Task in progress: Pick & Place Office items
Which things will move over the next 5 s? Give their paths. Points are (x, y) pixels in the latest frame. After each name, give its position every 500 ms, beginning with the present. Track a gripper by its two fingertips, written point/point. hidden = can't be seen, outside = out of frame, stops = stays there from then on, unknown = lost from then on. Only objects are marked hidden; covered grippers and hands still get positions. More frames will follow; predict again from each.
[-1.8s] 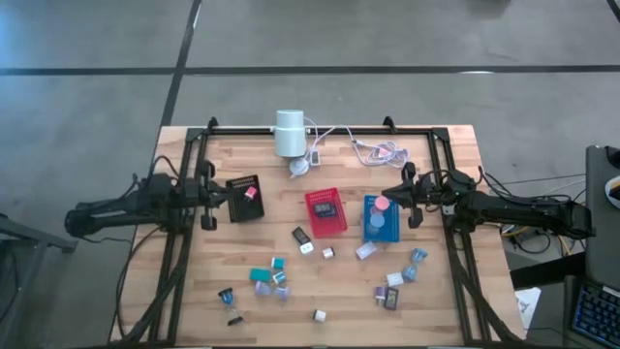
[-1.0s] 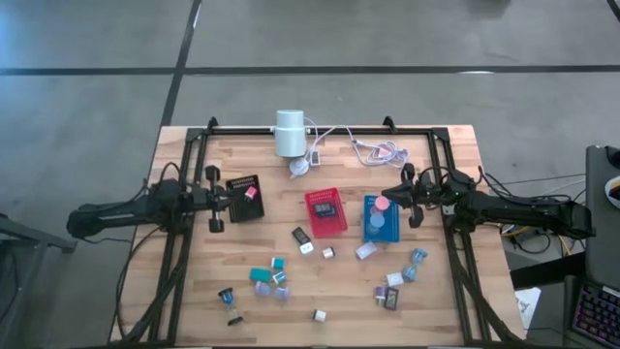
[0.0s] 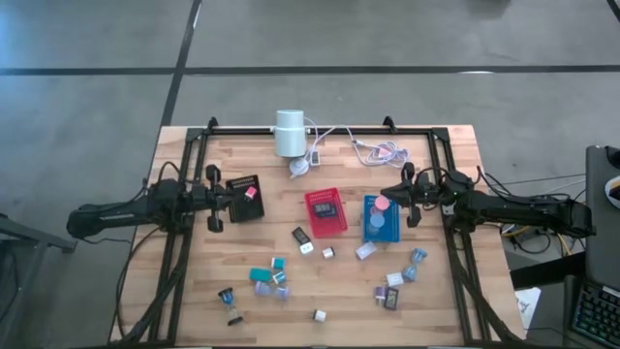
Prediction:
white thread spool: (306, 248) (306, 248) (306, 248) (306, 248) (306, 248) (306, 248) hidden hidden hidden hidden (356, 215)
robot's right gripper: (380, 192)/(380, 192) (380, 191)/(380, 191) (374, 188)/(374, 188) (346, 201)/(346, 201) (320, 229)/(318, 222) (306, 250)/(300, 237) (307, 257)/(301, 245) (307, 256)/(303, 248) (300, 256)/(297, 249) (295, 252)/(290, 246) (350, 220)/(347, 211)

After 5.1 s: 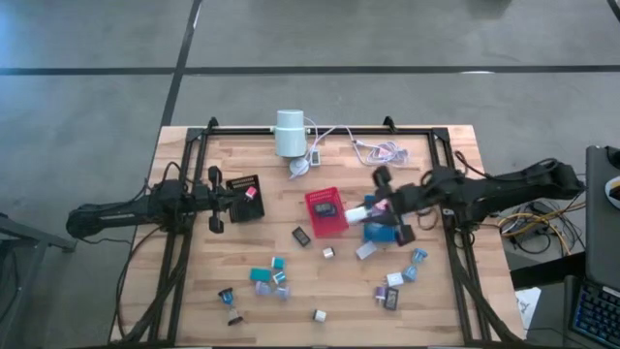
white thread spool: (356, 215) (380, 203) (385, 201) (390, 199) (382, 198) (363, 197) (348, 190) (337, 182) (326, 184) (315, 185) (311, 183)
robot's left gripper: (246, 196)/(246, 196) (246, 196)/(246, 196) (246, 193)/(246, 194) (246, 193)/(246, 193) (243, 189)/(243, 190) (264, 187)/(264, 188) (302, 177)/(303, 193) (321, 178)/(322, 196) (321, 173)/(324, 191) (320, 171)/(322, 183) (319, 172)/(321, 182)
robot's right gripper: (361, 216)/(358, 207) (383, 207)/(382, 199) (397, 205)/(396, 197) (395, 207)/(394, 199) (388, 202)/(387, 195) (364, 204)/(363, 196) (355, 194)/(353, 186) (341, 185)/(340, 177) (323, 187)/(321, 179) (316, 189)/(313, 181) (318, 186)/(316, 178)

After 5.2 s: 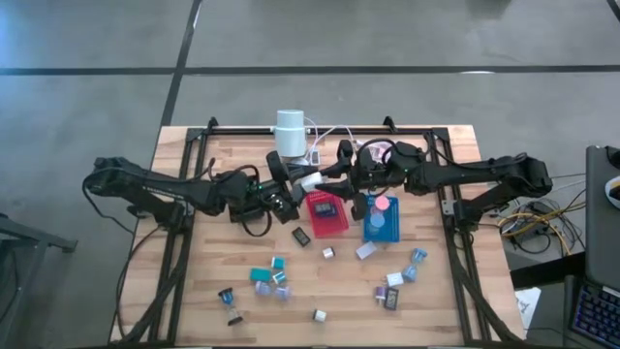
white thread spool: (311, 181) (311, 176) (311, 174) (303, 174) (273, 180) (260, 186) (247, 193) (241, 196) (240, 190) (243, 191) (245, 197)
robot's left gripper: (318, 169)/(321, 183) (314, 163)/(319, 180) (315, 167)/(318, 177) (309, 162)/(313, 174) (268, 172)/(269, 187) (251, 185)/(251, 198) (236, 185)/(237, 197) (244, 191)/(245, 202) (242, 186)/(245, 195) (242, 187)/(247, 196) (242, 196)/(247, 204)
robot's right gripper: (317, 183)/(315, 175) (316, 178)/(315, 170) (316, 177)/(315, 169) (321, 181)/(319, 165) (349, 193)/(348, 175) (377, 185)/(378, 184) (386, 198)/(386, 198) stops

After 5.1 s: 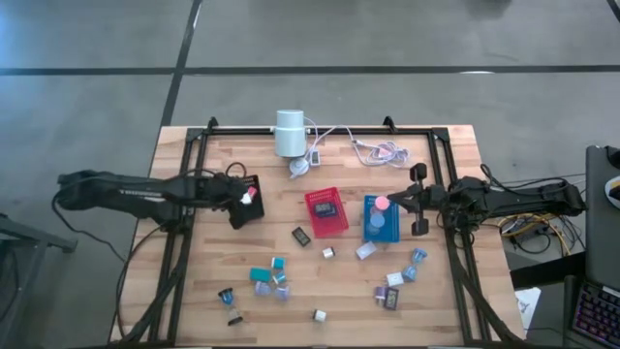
robot's left gripper: (242, 197)/(246, 205) (240, 195)/(248, 209) (252, 179)/(258, 197) (256, 171)/(258, 180) (248, 190)/(248, 190) (248, 199)/(248, 199) (249, 200)/(249, 200) (247, 200)/(247, 200) (247, 200)/(247, 200) (245, 206)/(245, 206) (246, 206)/(246, 206)
robot's right gripper: (388, 196)/(388, 196) (388, 196)/(388, 196) (388, 196)/(388, 196) (388, 196)/(388, 196) (389, 195)/(389, 195) (389, 196)/(389, 196) (387, 194)/(387, 194) (390, 194)/(390, 194) (383, 199)/(383, 199) (383, 200)/(383, 200) (393, 223)/(393, 223)

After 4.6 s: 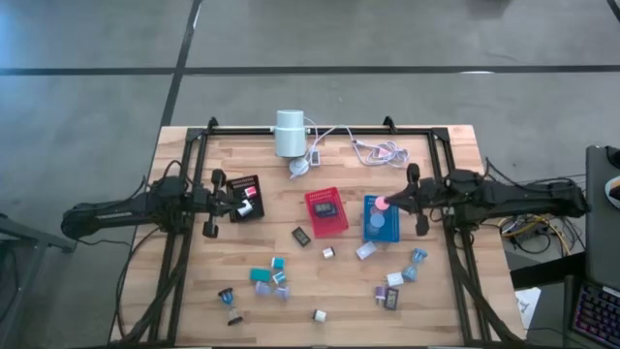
purple hourglass: (272, 291) (272, 291) (272, 291) (272, 291) (272, 291) (272, 291) (272, 291) (272, 291) (272, 291) (274, 291) (276, 278)
robot's left gripper: (246, 206)/(245, 206) (246, 206)/(246, 206) (246, 206)/(246, 206) (238, 216)/(238, 217) (256, 223)/(256, 223) (262, 257)/(262, 257) (267, 276)/(266, 287) (266, 283)/(263, 302) (264, 282)/(260, 299) (263, 287)/(260, 299) (276, 269)/(273, 282)
robot's right gripper: (384, 202)/(384, 202) (397, 226)/(397, 226) (386, 234)/(386, 234) (382, 216)/(382, 216) (377, 215)/(377, 215) stops

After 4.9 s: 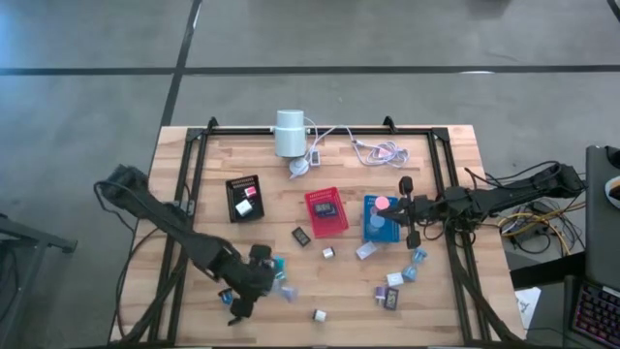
purple hourglass: (279, 290) (264, 232) (257, 208) (255, 208) (257, 210) (267, 215) (291, 237) (307, 233) (310, 227) stops
robot's left gripper: (273, 280)/(269, 293) (268, 222)/(266, 237) (258, 202)/(258, 214) (257, 208)/(257, 220) (256, 210)/(256, 222) (260, 210)/(259, 223) (284, 229)/(279, 242) (296, 225)/(292, 237) (300, 219)/(296, 231) stops
robot's right gripper: (377, 214)/(377, 214) (377, 214)/(377, 214) (377, 212)/(377, 212) (379, 209)/(379, 209) (371, 209)/(371, 209) (354, 219)/(354, 206) (337, 228)/(336, 205) (329, 240)/(325, 217) (324, 244)/(320, 220) (316, 240)/(313, 220) (317, 234)/(316, 221)

